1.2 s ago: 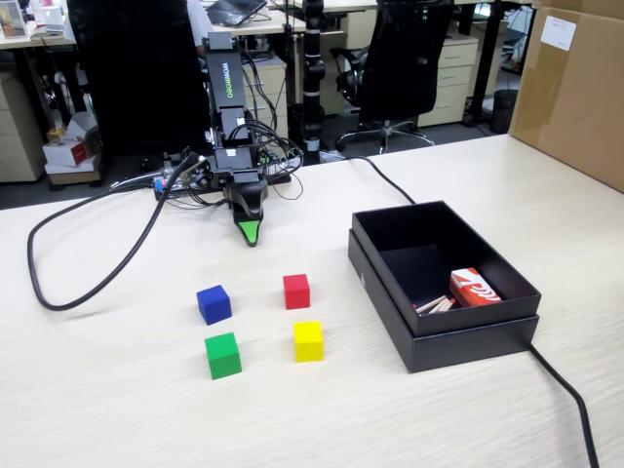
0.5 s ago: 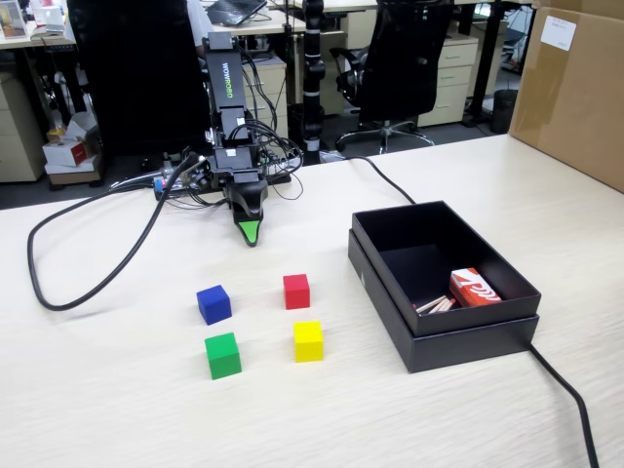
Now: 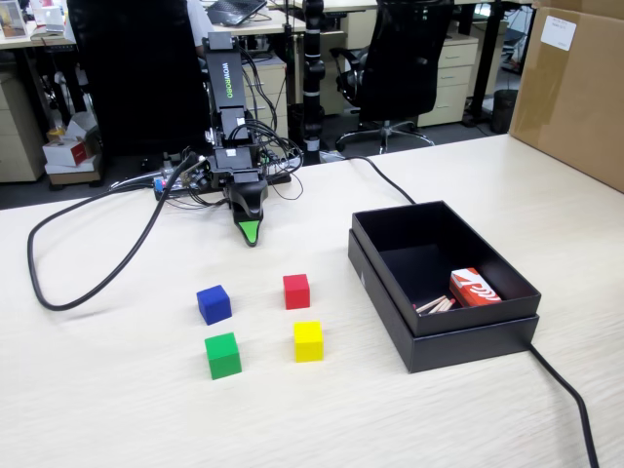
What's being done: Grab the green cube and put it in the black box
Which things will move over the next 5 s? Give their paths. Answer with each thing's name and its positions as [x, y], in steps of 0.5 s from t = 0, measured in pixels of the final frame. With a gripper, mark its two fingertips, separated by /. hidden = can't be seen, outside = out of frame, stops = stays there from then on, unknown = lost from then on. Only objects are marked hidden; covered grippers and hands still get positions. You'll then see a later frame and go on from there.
green cube: [223, 356] [223, 356] [223, 356] [223, 356] [223, 356] [223, 356] [223, 356] [223, 354] [224, 327] [255, 231] [354, 169]
black robot gripper: [253, 245]/[253, 219] [253, 245]/[253, 219] [252, 245]/[253, 220] [248, 238]/[251, 221] [236, 224]/[236, 217] [222, 273]/[220, 273] [226, 334]/[225, 357] [223, 343]/[222, 371] [223, 326]/[222, 347] [252, 237]/[255, 246] [345, 183]/[367, 175]

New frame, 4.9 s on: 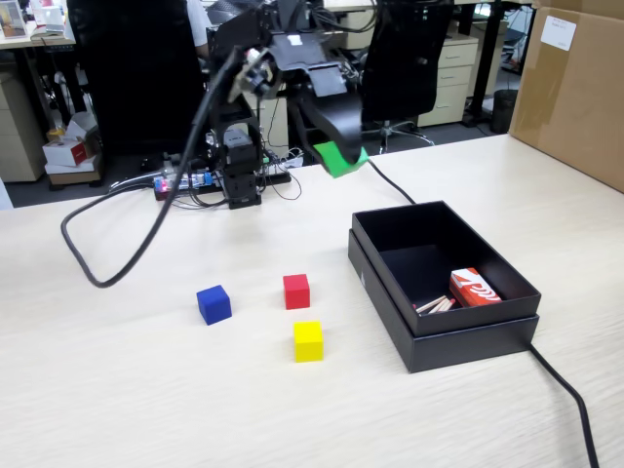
green cube: [341, 156] [405, 219] [408, 256] [402, 270] stops
black robot gripper: [331, 172]/[353, 162] [397, 228]/[422, 228] [399, 263]/[426, 262] [393, 268]/[428, 262] [381, 190]/[416, 155] [282, 200]/[292, 178] [253, 238]/[257, 222] [256, 246]/[257, 220] stops

